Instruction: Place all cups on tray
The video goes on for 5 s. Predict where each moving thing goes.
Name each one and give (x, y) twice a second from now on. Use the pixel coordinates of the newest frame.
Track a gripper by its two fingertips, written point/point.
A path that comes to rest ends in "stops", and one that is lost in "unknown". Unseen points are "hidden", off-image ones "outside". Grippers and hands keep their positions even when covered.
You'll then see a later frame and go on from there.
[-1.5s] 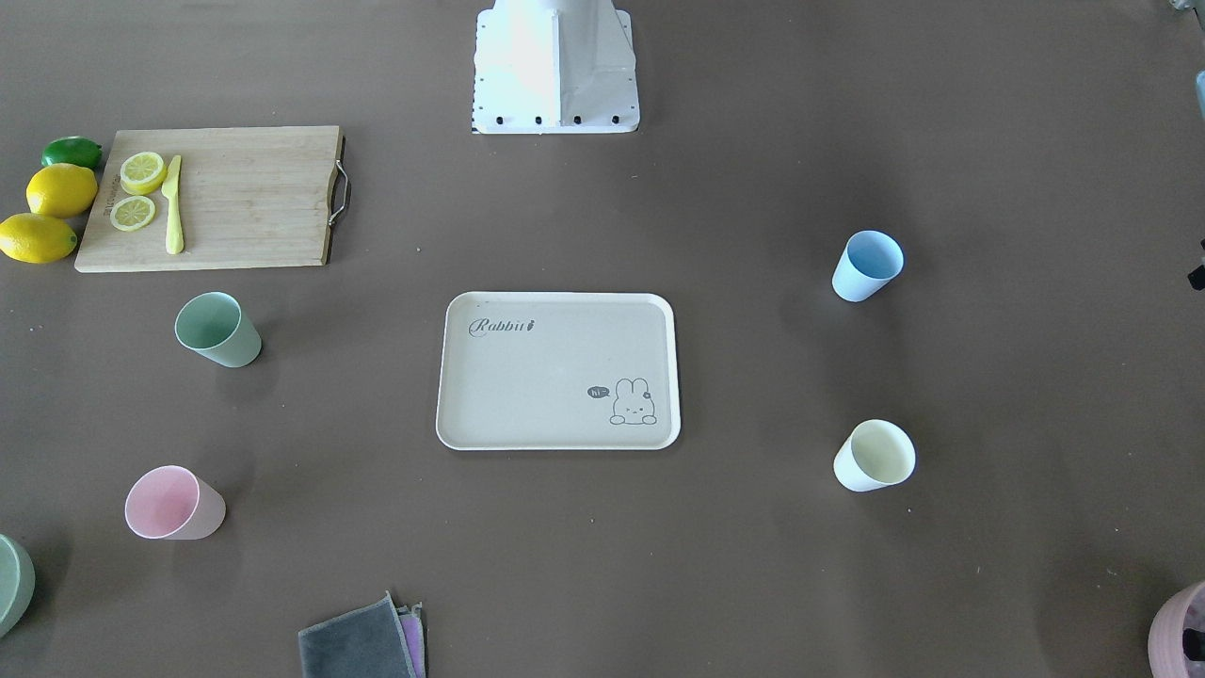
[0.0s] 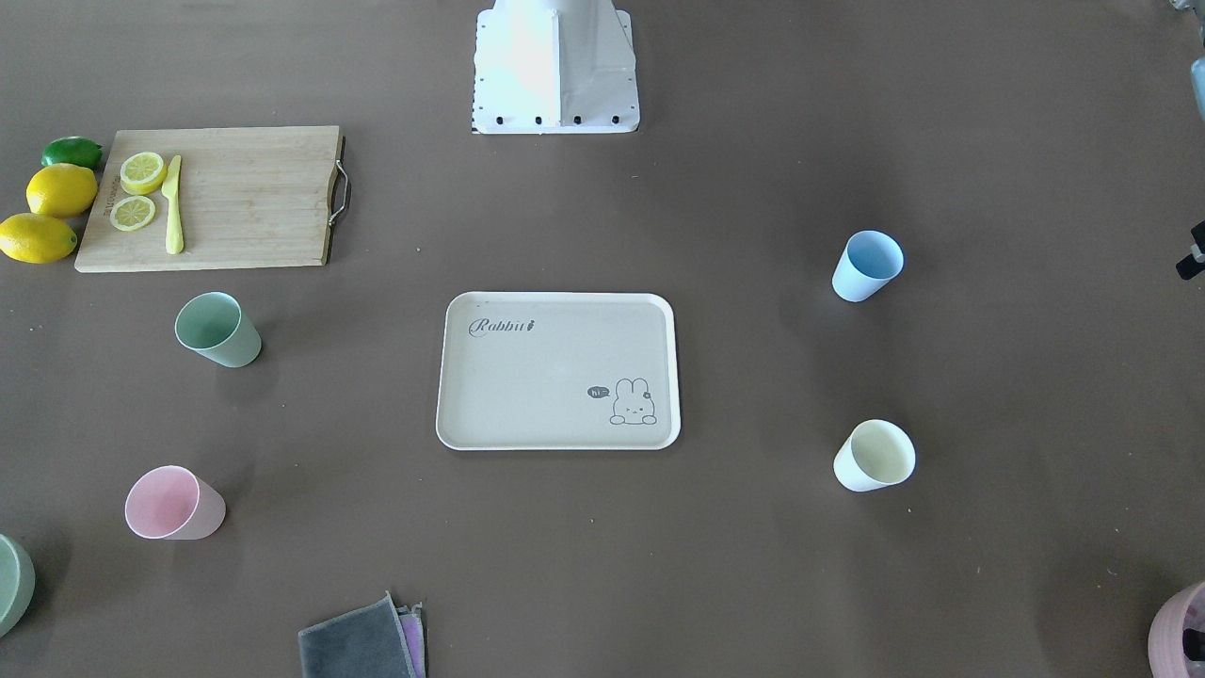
green cup: (218, 330) (218, 330) (218, 330) (218, 330) (218, 328) (215, 325) (280, 324) (374, 324) (451, 324) (459, 325) (467, 327)
blue cup: (866, 266) (866, 266) (866, 266) (866, 266) (866, 266) (866, 266) (866, 266) (866, 266) (862, 266) (838, 266) (815, 267)
robot's left gripper: outside/(1184, 277) outside/(1182, 278) outside/(1179, 278) outside/(1179, 278) outside/(1179, 279) outside/(1179, 280) (1198, 285)/(1132, 276) (1050, 274)/(985, 271) (970, 267)/(907, 264) (927, 264)/(867, 262) (889, 265)/(863, 264)
robot's right gripper: outside outside (67, 302)/outside (174, 309)/(109, 327) (203, 319)/(148, 333) (198, 327)/(177, 332) (230, 338)/(228, 338) (367, 336)/(365, 337) (441, 320)/(439, 320) (465, 321)/(434, 324) (474, 323)/(406, 329)

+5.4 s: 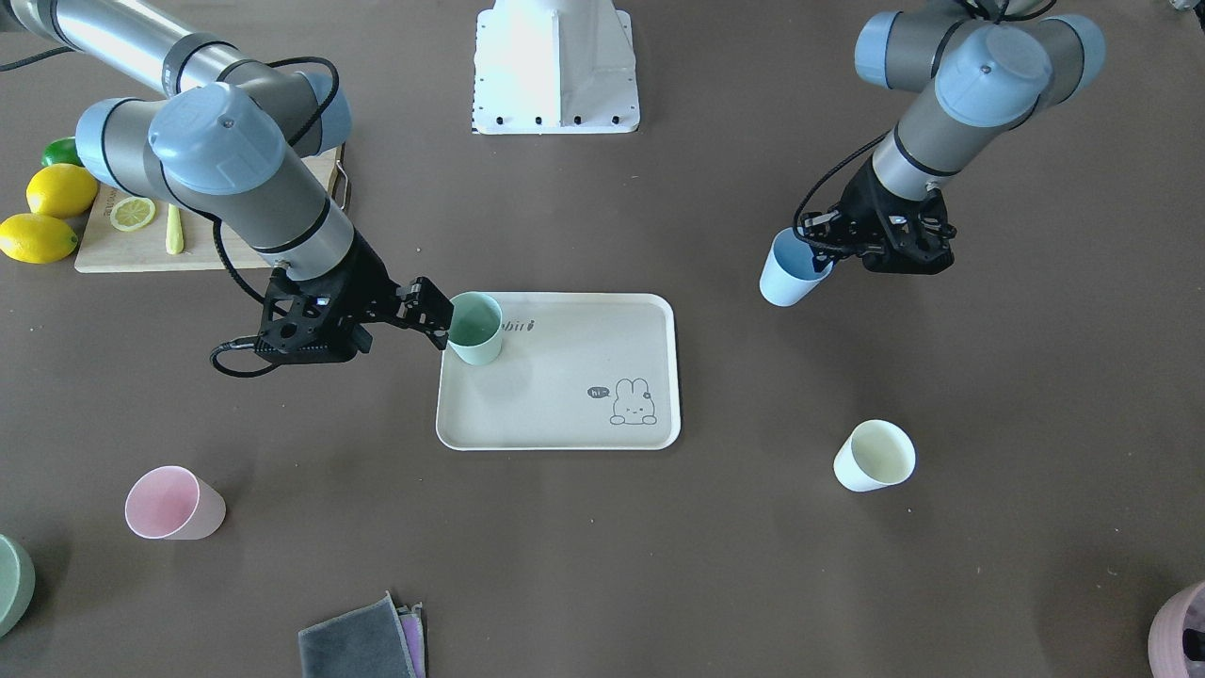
blue cup: (795, 267) (718, 300) (642, 332) (602, 348) stops
pink cup: (175, 503) (175, 503) (175, 503) (175, 503) (175, 503) (175, 503) (276, 475) (380, 446) (457, 417) (489, 397) (494, 394)
robot's left gripper: (822, 268)/(820, 268) (706, 305)/(704, 305) (649, 342)/(647, 342) (622, 341)/(618, 341) (641, 329)/(580, 334) (646, 325)/(578, 330) (756, 343)/(684, 342) (968, 414)/(889, 408) (1033, 456)/(953, 451) (996, 454)/(921, 451) (946, 447)/(882, 443)
robot's right gripper: (442, 343)/(372, 347) (324, 394)/(251, 393) (198, 452)/(122, 448) (143, 482)/(71, 475) (158, 491)/(93, 479) (164, 493)/(118, 482) (177, 488)/(174, 488) (323, 469)/(320, 469) (454, 399)/(451, 399) (485, 383)/(463, 379) (499, 389)/(433, 378)

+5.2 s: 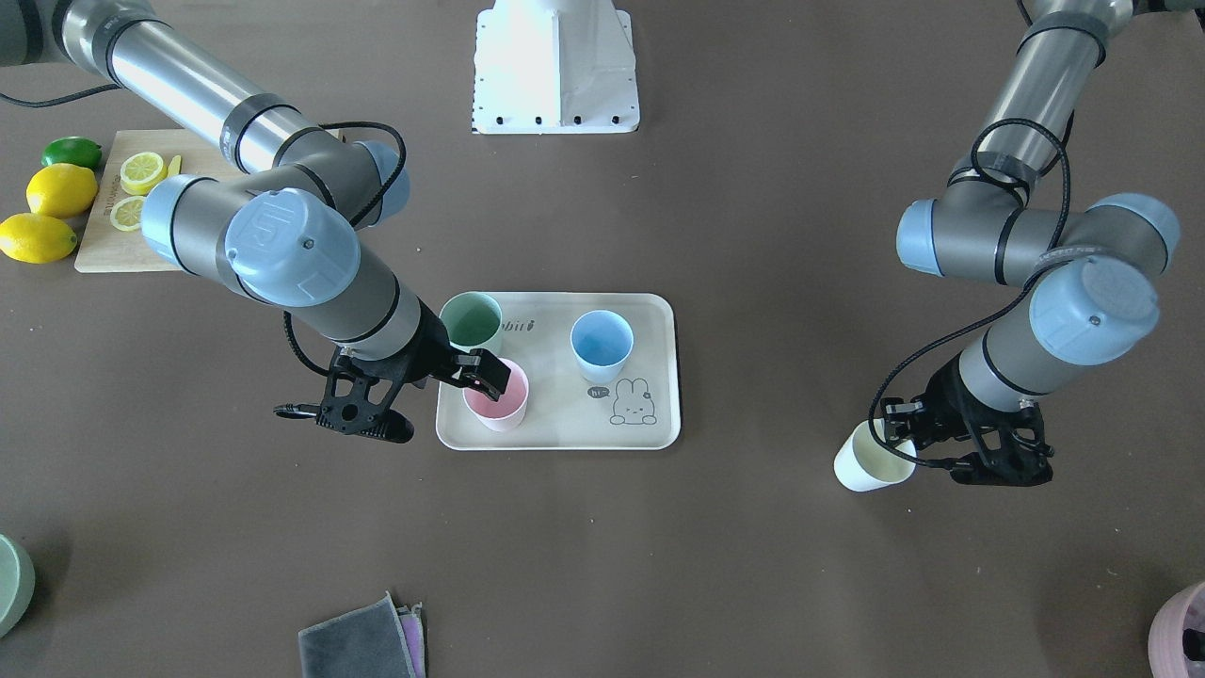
cream cup: (874, 456) (806, 444) (743, 431) (690, 413) (637, 395) stops
robot's left gripper: (925, 445)/(881, 443) (872, 448)/(870, 448) (745, 417)/(743, 417) (656, 380)/(654, 380) (678, 387)/(648, 387) (807, 390)/(733, 384) (1021, 378)/(935, 365) (1198, 353)/(1104, 331) outside/(1132, 289) outside/(1129, 270) outside/(1124, 278)
robot's right gripper: (495, 392)/(427, 381) (479, 403)/(411, 390) (431, 409)/(363, 396) (397, 409)/(330, 397) (387, 397)/(320, 386) (319, 398)/(252, 387) (130, 381)/(55, 384) outside outside outside outside

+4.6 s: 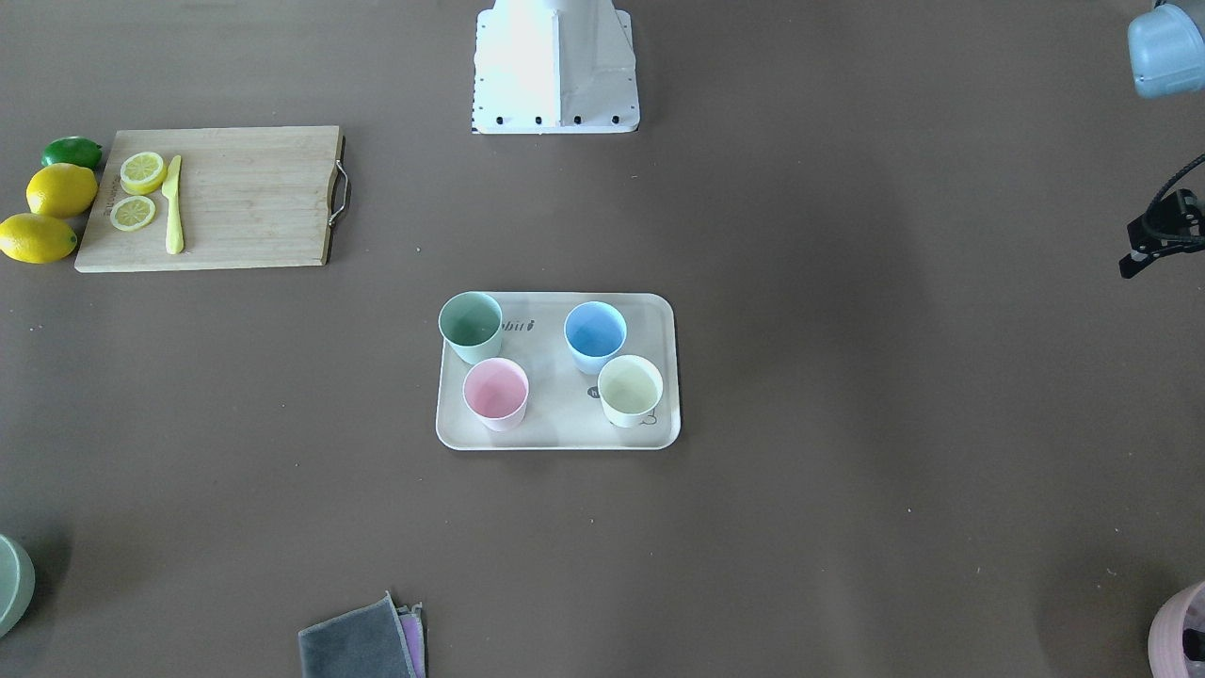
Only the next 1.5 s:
robot's left gripper: outside/(1127, 273) outside/(1124, 279) outside/(1129, 299) outside/(1128, 305)

